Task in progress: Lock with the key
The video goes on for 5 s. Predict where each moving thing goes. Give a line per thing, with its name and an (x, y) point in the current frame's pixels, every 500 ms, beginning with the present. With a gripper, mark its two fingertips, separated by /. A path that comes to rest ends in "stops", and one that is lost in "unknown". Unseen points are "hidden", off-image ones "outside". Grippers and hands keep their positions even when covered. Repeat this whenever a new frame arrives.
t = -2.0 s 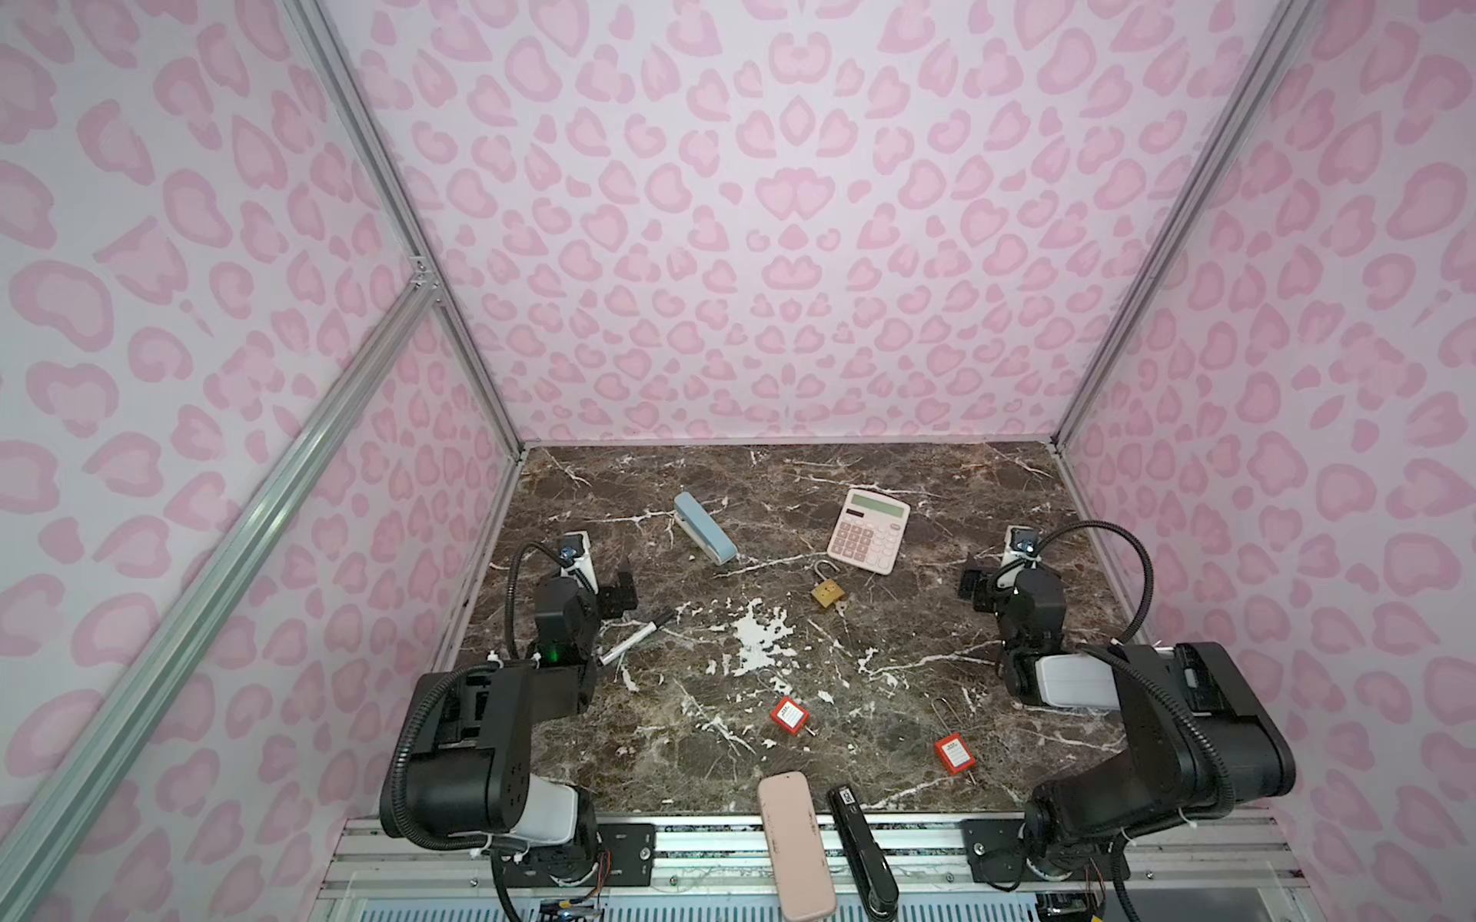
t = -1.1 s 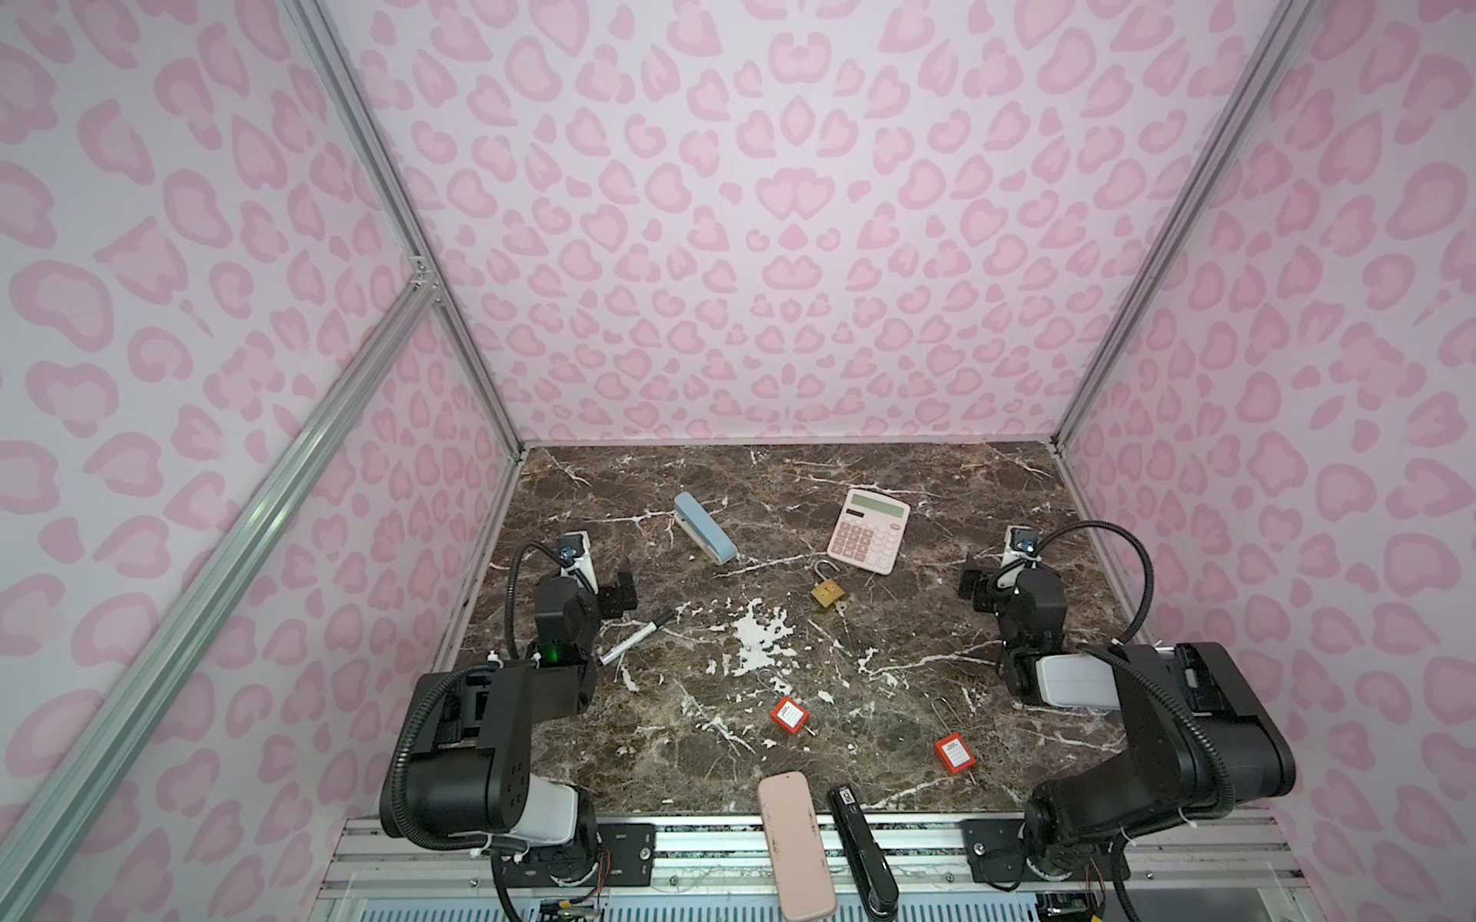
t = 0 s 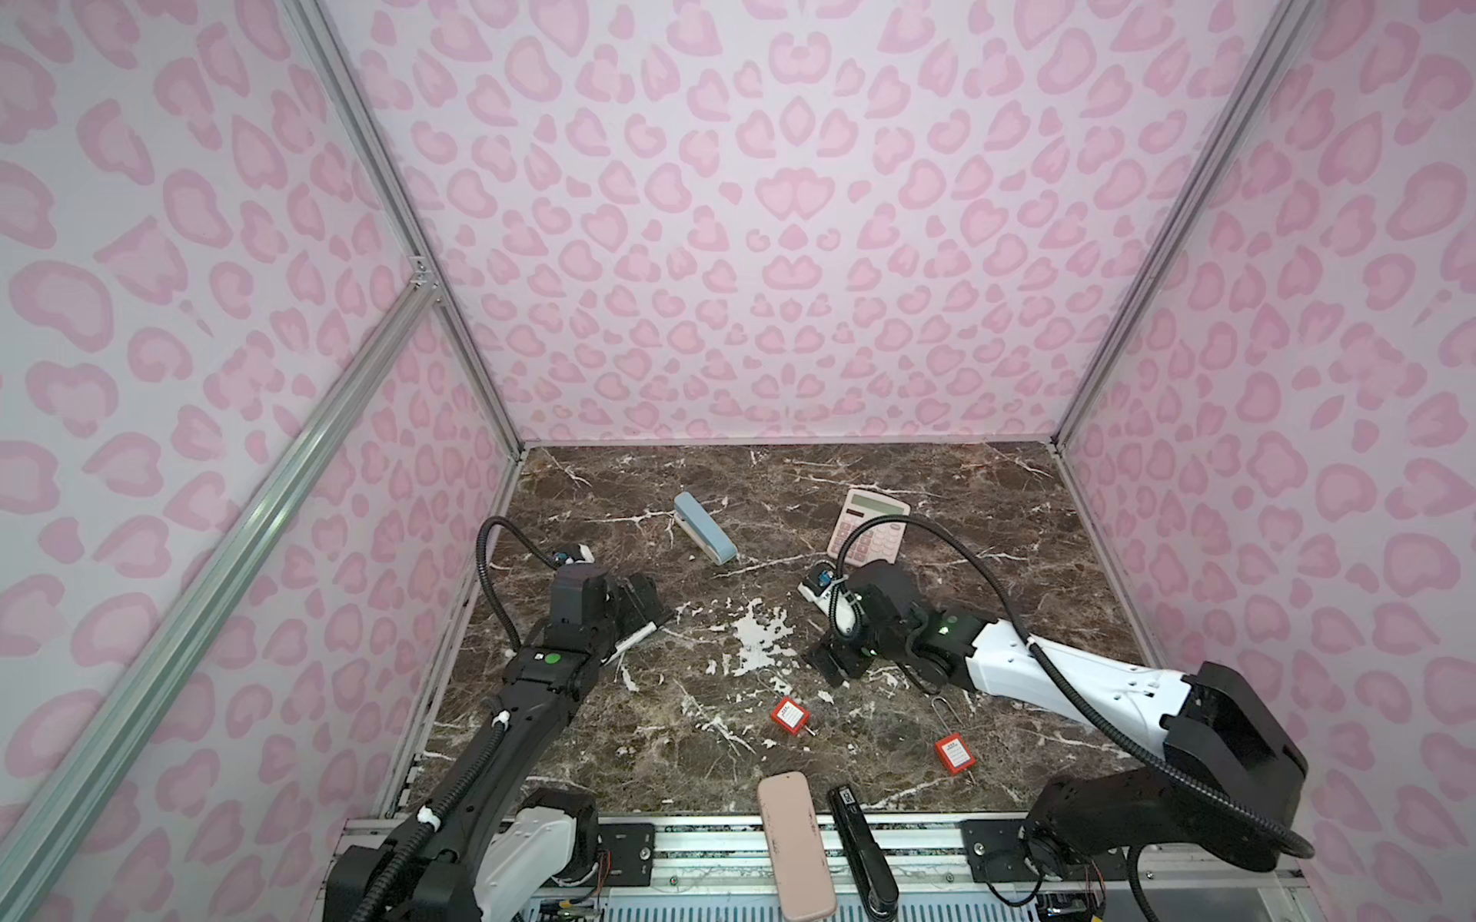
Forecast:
red padlock: (789, 715) hidden (789, 715) hidden (779, 620) (781, 617) (782, 613) (768, 592) (751, 556) (750, 536) (753, 534)
robot's left gripper: (601, 609)/(651, 583) (618, 632)/(665, 603) (622, 642)/(669, 612) (638, 648)/(681, 621) (707, 625)/(742, 606) (757, 614)/(775, 601) (778, 612)/(786, 607) (766, 592)/(773, 587) (742, 553)/(748, 547) (746, 537)/(752, 531) (752, 532)/(757, 526)
robot's right gripper: (804, 656)/(840, 613) (780, 726)/(805, 683) (791, 736)/(807, 705) (795, 717)/(805, 697) (786, 641)/(799, 626) (784, 643)/(797, 629) (779, 629)/(793, 616) (786, 602)/(815, 580) (803, 540)/(818, 557) (770, 528)/(766, 553) (763, 520)/(753, 544)

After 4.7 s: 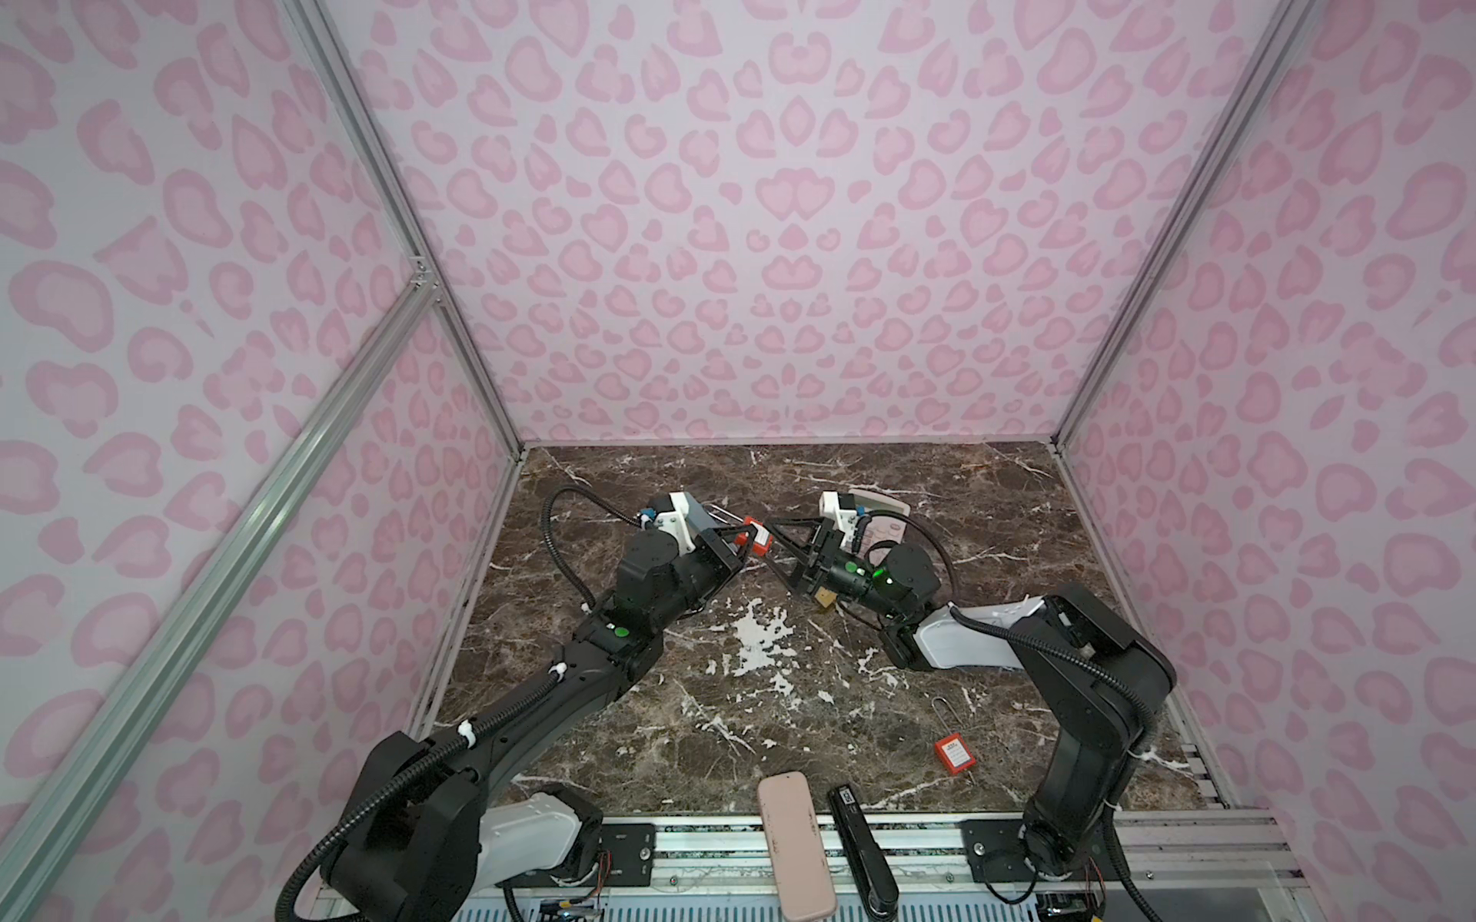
robot's left gripper: (749, 535)/(754, 529) (753, 529)/(758, 523) (752, 530)/(757, 525) (749, 532)/(754, 526) (747, 530)/(752, 524) (679, 536)/(699, 514) (685, 517)/(705, 497) (692, 510)/(703, 499) stops
robot's right gripper: (766, 522)/(758, 547) (759, 519)/(751, 540) (758, 524)/(752, 537) (763, 525)/(758, 536) (763, 527)/(760, 532) (770, 525)/(768, 530) (755, 538)/(753, 543) (746, 536)/(744, 542) (748, 533)/(746, 538) (739, 524)/(737, 530) (735, 525)/(733, 530)

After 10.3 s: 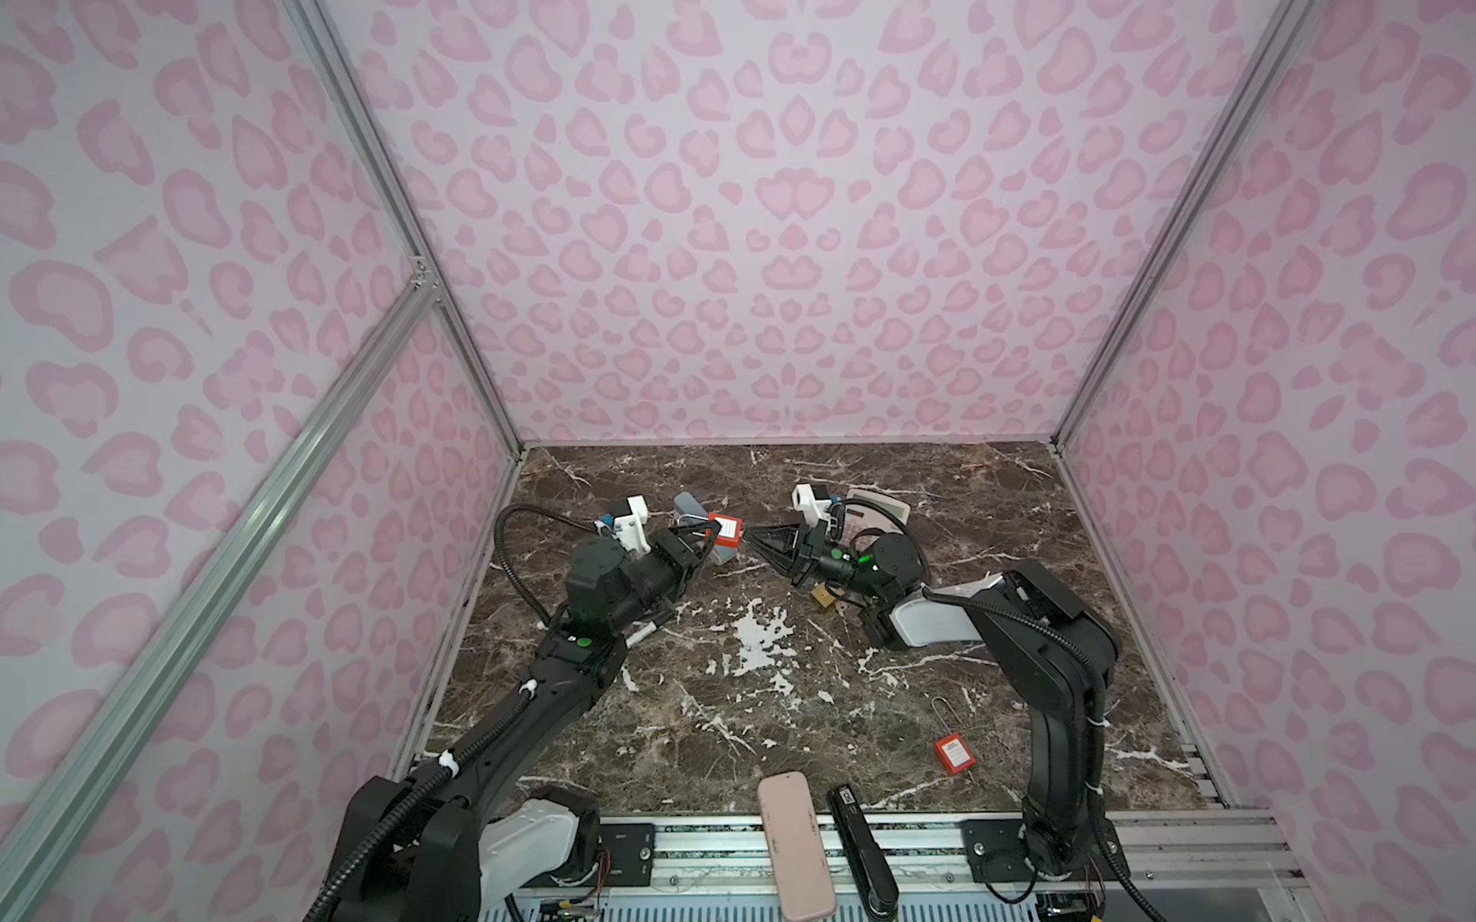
red padlock: (724, 530) (710, 536) (709, 553) (733, 588) (754, 618) stops
small key: (750, 532) (755, 534) (774, 540) (786, 547) (797, 555) (805, 569) (808, 572) (816, 585) (816, 585) hidden hidden
robot's left gripper: (713, 531)/(716, 524) (707, 534)/(709, 526) (700, 551)/(704, 544) (734, 575)/(740, 571) (750, 614)/(757, 612) (734, 617)/(760, 610) (741, 601)/(769, 594) (747, 598)/(775, 590) (748, 591)/(776, 582) (718, 588)/(747, 578) (709, 605)/(738, 594)
robot's right gripper: (746, 531)/(746, 532) (752, 536)/(751, 537) (778, 542)/(778, 543) (801, 542)/(801, 543) (802, 556)/(802, 557) (809, 572)/(810, 573) (815, 571)/(815, 572) (822, 588)/(823, 588) (818, 593)/(819, 593) (794, 620)/(795, 619) (790, 608)/(792, 607)

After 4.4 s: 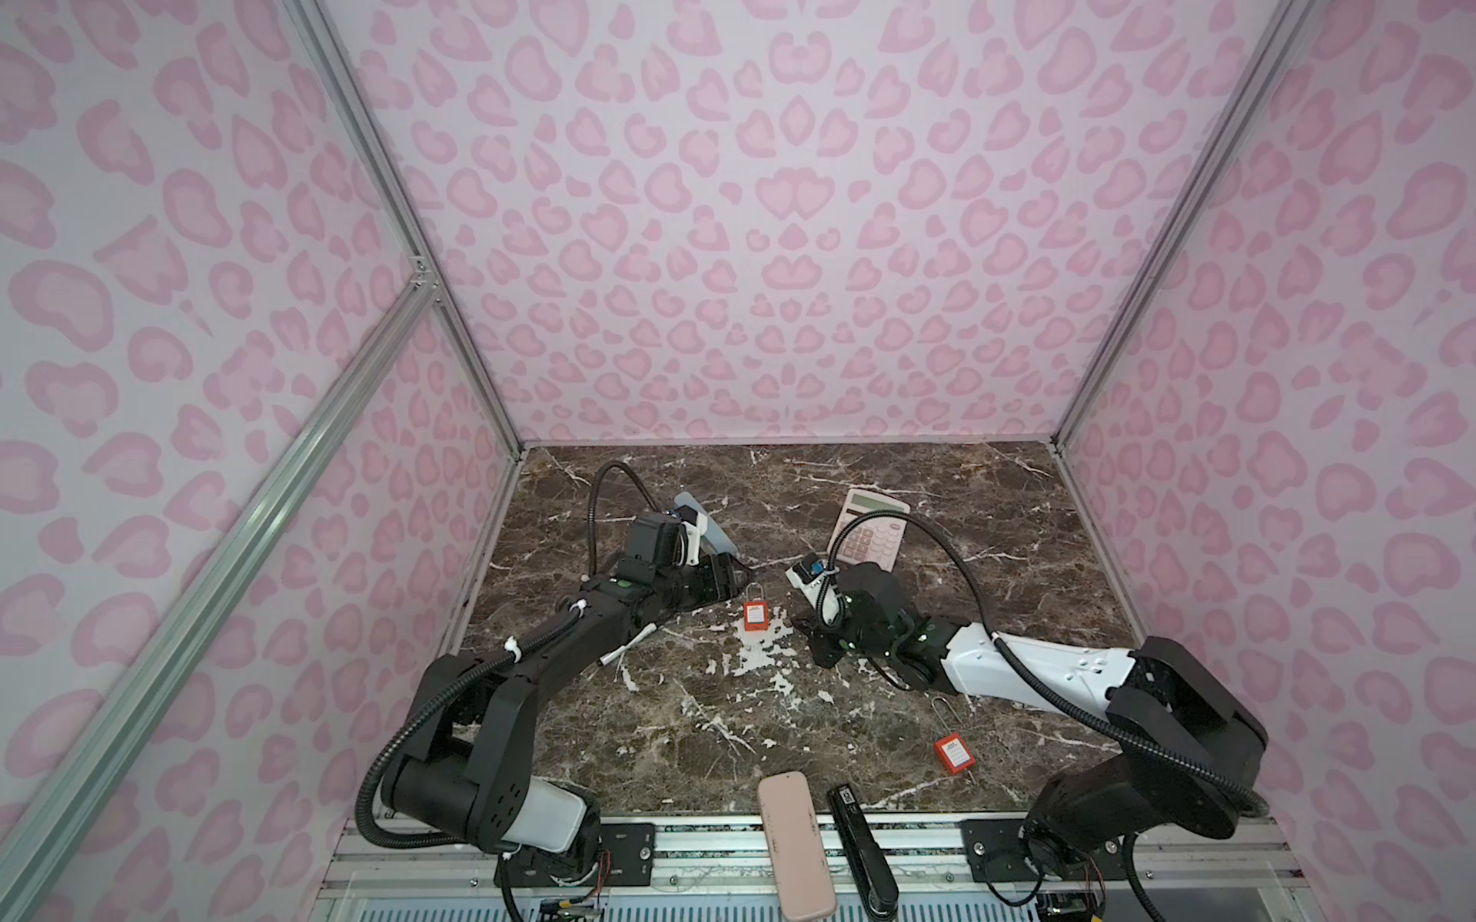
robot's right gripper: (793, 622)/(794, 621) (790, 612)/(791, 610) (788, 599)/(789, 598) (777, 618)/(786, 602) (779, 582)/(798, 564) (800, 603)/(805, 600) (798, 614)/(802, 613) (790, 620)/(793, 618) (804, 600)/(829, 588) (820, 603)/(852, 585) (817, 599)/(836, 588)

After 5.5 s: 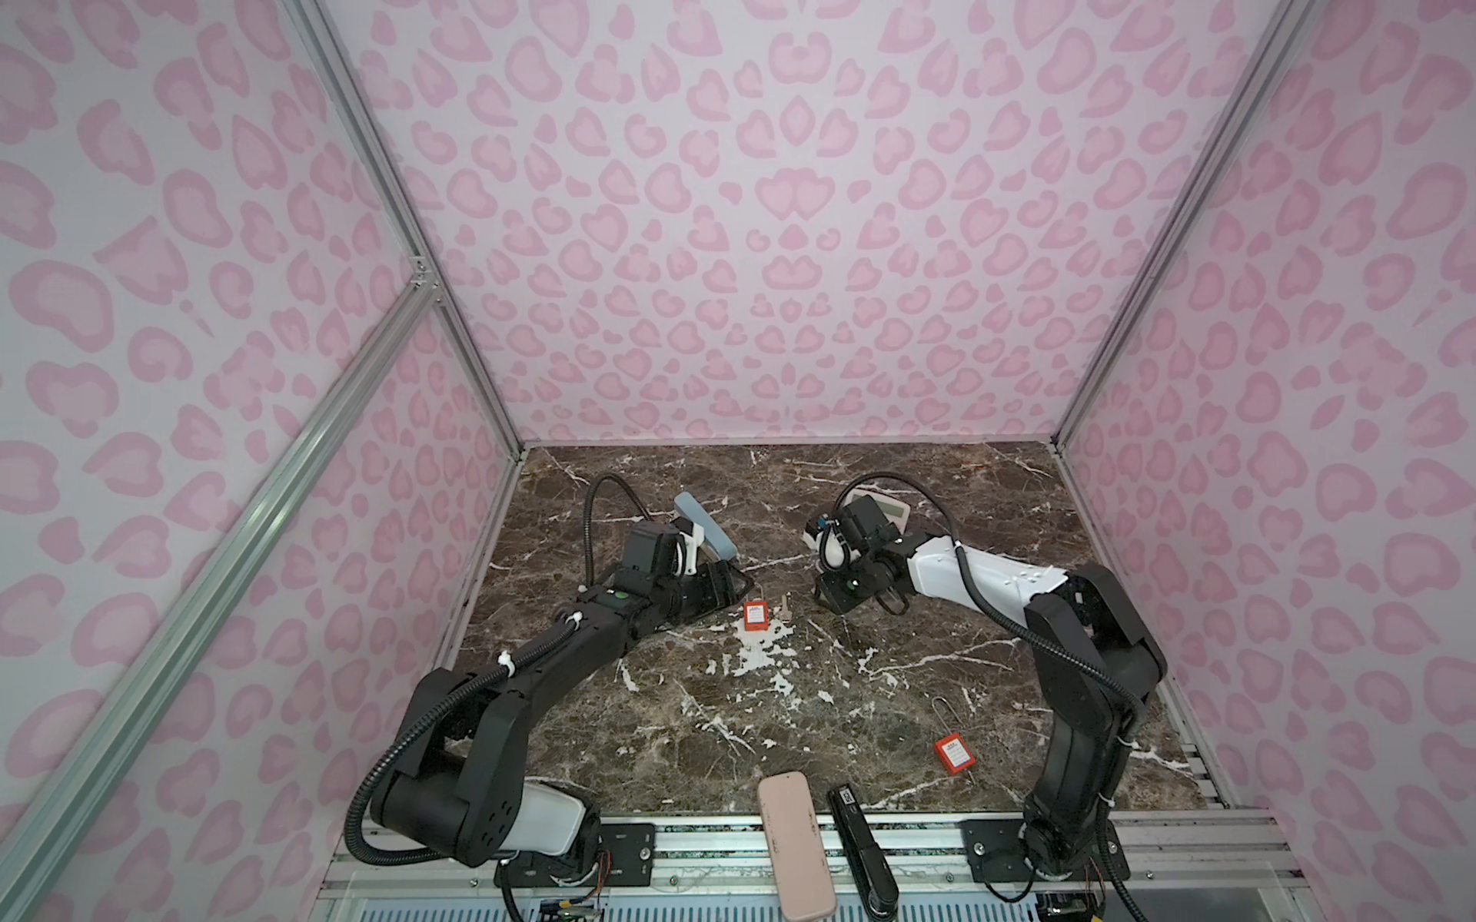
brass padlock: hidden (779, 597) (778, 595) (774, 592) (772, 589) (766, 576) (743, 528) (732, 513) stops
robot's left gripper: (725, 596)/(753, 584) (745, 594)/(768, 582) (763, 594)/(775, 588) (769, 583)/(775, 580) (767, 585)/(773, 582) (760, 568)/(765, 565) (732, 517)/(736, 514) (717, 508)/(720, 504) stops
robot's right gripper: (817, 600)/(834, 588) (775, 617)/(789, 601) (768, 610)/(782, 593) (765, 601)/(779, 585) (758, 601)/(778, 576) (784, 559)/(807, 543) (789, 508)/(798, 518) (756, 499)/(751, 512) (737, 504)/(732, 517) stops

